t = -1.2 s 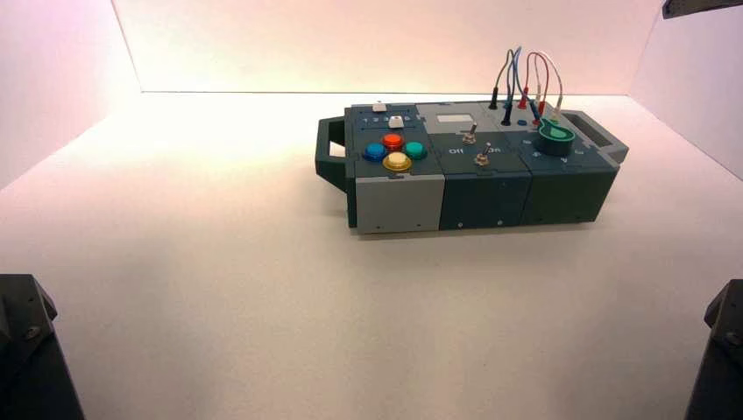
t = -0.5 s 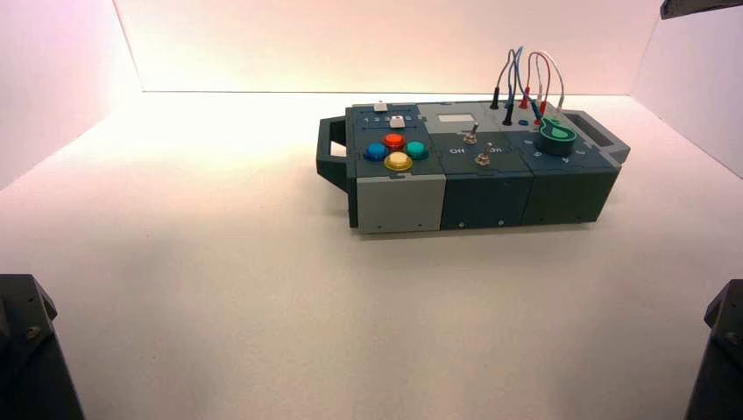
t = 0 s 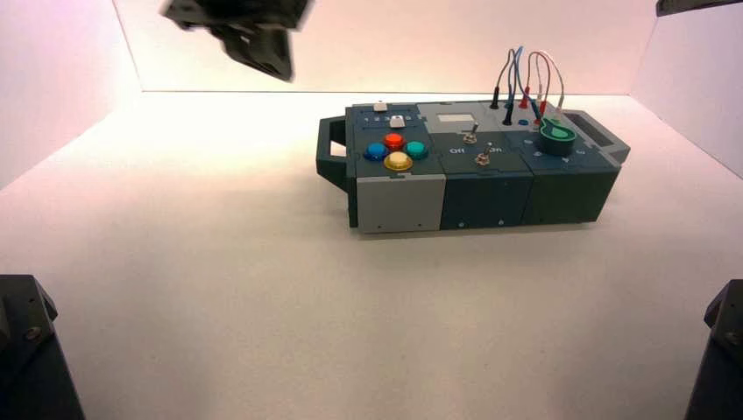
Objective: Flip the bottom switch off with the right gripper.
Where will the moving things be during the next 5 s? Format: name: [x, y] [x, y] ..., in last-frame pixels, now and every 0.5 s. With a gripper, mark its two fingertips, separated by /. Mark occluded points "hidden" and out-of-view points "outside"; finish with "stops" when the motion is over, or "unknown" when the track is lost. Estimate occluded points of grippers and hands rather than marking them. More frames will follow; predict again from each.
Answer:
left gripper: [286, 81]/[291, 80] [329, 126]/[334, 125] [339, 138]/[345, 137] [341, 137]/[347, 136] [344, 136]/[349, 135] [345, 136]/[349, 135] [345, 136]/[349, 135] [345, 136]/[349, 135] [345, 135]/[351, 134] [343, 136]/[349, 135] [334, 112]/[339, 111]
right gripper: outside outside outside outside [520, 143]/[526, 143] [508, 148]/[513, 148] [492, 155]/[496, 155] [490, 154]/[495, 154] [480, 149]/[485, 149] [494, 133]/[500, 133] [529, 123]/[535, 123]

